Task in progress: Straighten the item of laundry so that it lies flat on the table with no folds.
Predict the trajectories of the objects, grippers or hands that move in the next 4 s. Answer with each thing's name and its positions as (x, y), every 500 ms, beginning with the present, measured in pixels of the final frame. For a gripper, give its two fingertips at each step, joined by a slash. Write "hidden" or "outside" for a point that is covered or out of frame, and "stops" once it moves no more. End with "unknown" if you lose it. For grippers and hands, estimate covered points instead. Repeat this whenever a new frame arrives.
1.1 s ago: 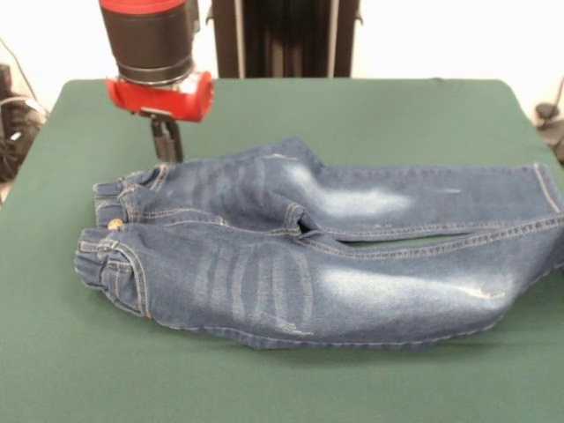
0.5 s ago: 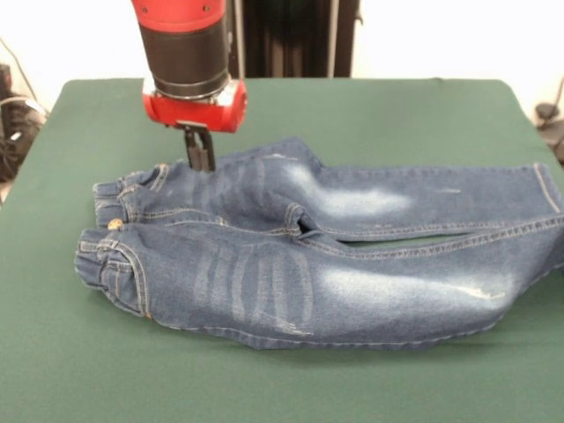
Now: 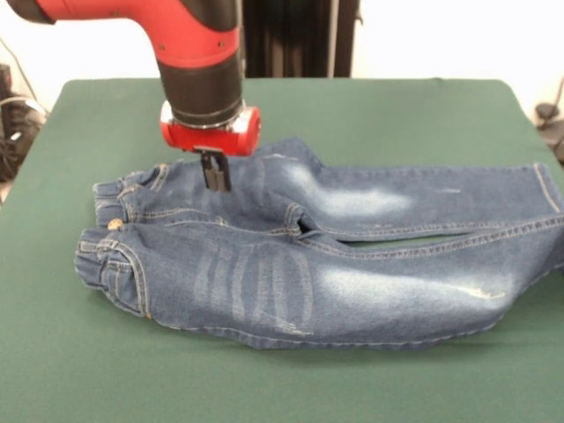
gripper: (221, 188)/(221, 188) (228, 211)/(228, 211) (213, 204)/(213, 204) (149, 169)/(149, 169) (147, 168)/(147, 168) (165, 171)/(165, 171) (181, 176)/(181, 176) (196, 190)/(196, 190) (196, 190)/(196, 190)

